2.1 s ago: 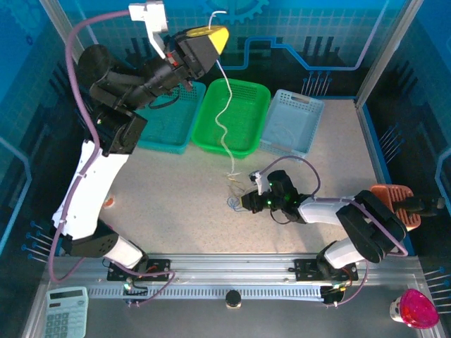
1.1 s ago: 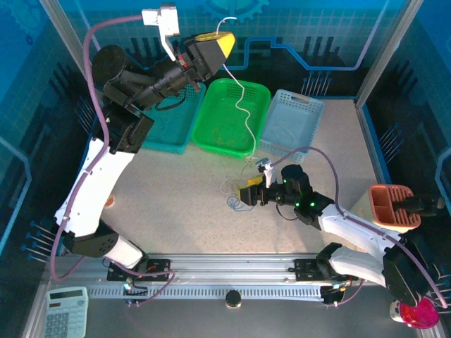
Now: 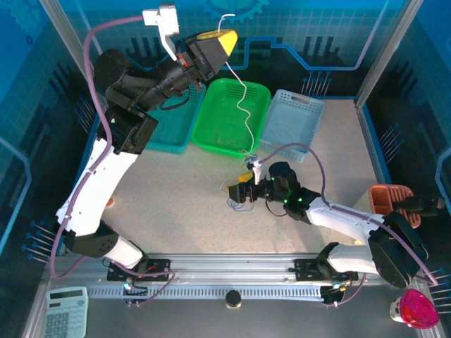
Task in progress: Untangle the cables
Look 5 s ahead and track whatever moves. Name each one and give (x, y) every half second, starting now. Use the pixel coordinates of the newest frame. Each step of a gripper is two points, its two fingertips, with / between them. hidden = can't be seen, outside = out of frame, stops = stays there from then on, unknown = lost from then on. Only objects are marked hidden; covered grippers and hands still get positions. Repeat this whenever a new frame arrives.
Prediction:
white cable: (240, 102) (242, 103) (235, 111) (240, 108) (241, 107) (242, 106) (236, 101) (227, 98) (221, 101) (215, 104) (227, 100)
yellow cable: (247, 160) (247, 161) (222, 188) (235, 178) (240, 173) (239, 172) (243, 173) (251, 176) (251, 181) (250, 185) (250, 187)
robot's left gripper: (234, 33)/(234, 33) (238, 35)/(238, 35) (238, 35)/(238, 35) (239, 36)/(239, 36) (241, 37)/(241, 37) (238, 32)/(238, 32) (235, 28)/(235, 28) (204, 6)/(204, 6) outside (206, 27)/(207, 27) (217, 34)/(217, 34)
robot's right gripper: (227, 187)/(239, 179) (235, 178)/(249, 171) (239, 183)/(252, 175) (228, 185)/(238, 174) (227, 184)/(238, 173) (227, 174)/(238, 166) (238, 172)/(238, 172) (258, 185)/(259, 185) (262, 192)/(263, 192) (250, 188)/(259, 186) (248, 165)/(268, 161)

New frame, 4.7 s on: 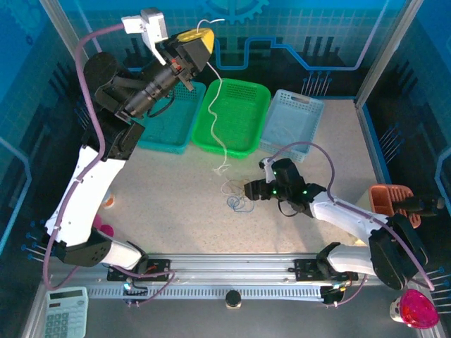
white cable: (212, 105) (238, 96) (260, 93) (278, 98) (278, 93) (279, 88) (282, 89) (289, 94) (293, 96) (296, 102) (287, 123)
robot's left gripper: (210, 31)/(210, 32) (230, 37)/(230, 38) (266, 34)/(266, 34) (283, 70)/(284, 70) (291, 50)/(291, 50) (286, 28)/(286, 28) (291, 36)/(291, 36) (296, 51)/(296, 51) (291, 57)/(297, 57) (268, 74)/(279, 72) (239, 92)/(251, 91)
robot's right gripper: (246, 187)/(262, 183) (260, 149)/(281, 148) (274, 141)/(296, 142) (282, 139)/(304, 141) (284, 138)/(305, 140) (282, 137)/(303, 140) (276, 112)/(298, 115) (284, 87)/(301, 89) (296, 71)/(297, 71) (302, 80)/(303, 81) (295, 116)/(295, 116)

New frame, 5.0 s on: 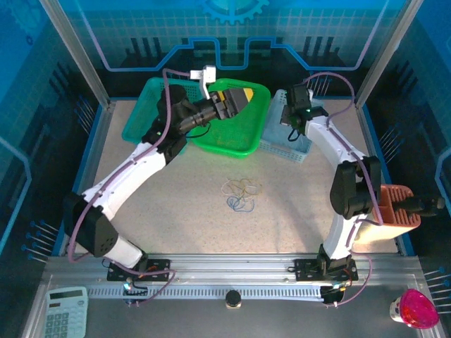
white cable: (286, 125) (283, 133) (283, 133) (283, 134) (283, 134) (283, 134) hidden hidden hidden hidden (283, 134)
yellow cable: (250, 187) (250, 187) (250, 187) (250, 187) (250, 186) (252, 182) (247, 165) (239, 142) (230, 141) stops
robot's left gripper: (239, 93)/(251, 91) (230, 108)/(244, 105) (220, 123)/(237, 121) (209, 149)/(229, 145) (208, 149)/(228, 145) (208, 149)/(228, 145) (208, 152)/(228, 149) (211, 153)/(230, 151) (206, 156)/(226, 152) (205, 155)/(224, 151) (201, 161)/(220, 156)
robot's right gripper: (294, 117)/(295, 117) (290, 136)/(299, 138) (283, 114)/(299, 119) (256, 166)/(273, 167) (248, 178)/(262, 180) (251, 179)/(252, 179) (254, 160)/(255, 160) (247, 130)/(247, 130) (234, 132)/(242, 133) (234, 127)/(247, 127) (244, 176)/(257, 173)

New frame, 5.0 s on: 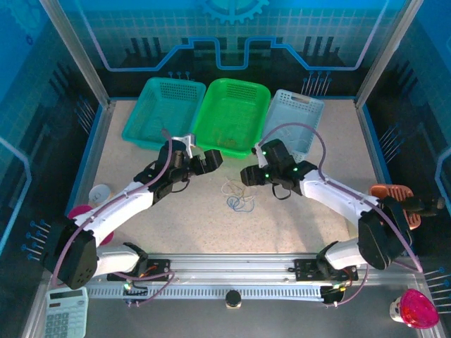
yellow cable: (237, 189) (237, 189) (238, 187) (241, 183) (243, 179) (243, 179) (244, 178) (245, 174) (244, 167) (243, 160) (245, 155)
robot's left gripper: (201, 161)/(220, 156) (200, 161)/(219, 154) (200, 161)/(219, 154) (200, 161)/(218, 154) (203, 162)/(221, 155) (219, 163)/(230, 159) (233, 173)/(241, 171) (239, 173)/(240, 173) (238, 156)/(238, 156) (237, 147)/(238, 147) (240, 140)/(240, 140)
robot's right gripper: (244, 175)/(257, 172) (238, 186)/(250, 181) (234, 180)/(243, 175) (242, 181)/(243, 181) (246, 167)/(247, 167) (247, 167)/(248, 167) (248, 166)/(248, 166) (249, 169)/(249, 169) (252, 175)/(252, 175) (256, 178)/(269, 175) (253, 169)/(269, 163)

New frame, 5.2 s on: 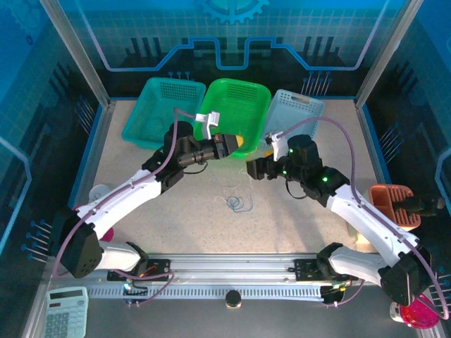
yellow cable: (246, 153) (240, 155) (239, 150) (251, 127) (241, 110) (228, 127) (224, 134) stops
white cable: (236, 186) (232, 177) (230, 175) (241, 191) (244, 190) (245, 189) (246, 188) stops
robot's left gripper: (242, 140)/(242, 140) (246, 142)/(246, 142) (247, 137)/(247, 137) (244, 113)/(244, 113) (234, 95)/(234, 95) (221, 108)/(237, 104) (216, 102)/(234, 98) (207, 134)/(223, 127) stops
robot's right gripper: (248, 162)/(264, 155) (241, 153)/(245, 150) (241, 162)/(243, 161) (245, 180)/(255, 175) (256, 177)/(272, 174) (263, 178)/(279, 176) (269, 170)/(286, 170) (266, 172)/(281, 172) (262, 189)/(275, 188) (257, 183)/(266, 181) (260, 178)/(260, 178)

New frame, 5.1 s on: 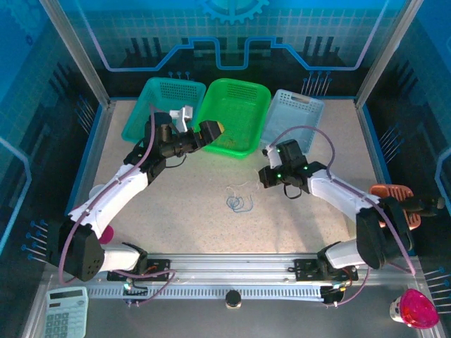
white cable: (245, 184) (248, 165) (245, 157) (244, 150) (248, 135) (267, 115) (278, 109) (284, 112) (281, 126) hidden hidden
robot's left gripper: (209, 137)/(223, 128) (221, 149)/(236, 148) (233, 157)/(248, 163) (241, 155)/(255, 161) (242, 168)/(246, 170) (241, 171)/(244, 172) (233, 161)/(248, 168) (224, 151)/(240, 159) (220, 149)/(236, 156) (216, 148)/(234, 154) (206, 154)/(226, 155)
robot's right gripper: (260, 176)/(261, 176) (258, 152)/(259, 152) (256, 142)/(257, 142) (252, 136)/(252, 135) (258, 117)/(259, 116) (291, 94)/(291, 94) (296, 81)/(297, 81) (301, 79)/(301, 80) (294, 102)/(294, 102) (280, 111)/(299, 115) (265, 142)/(282, 143)

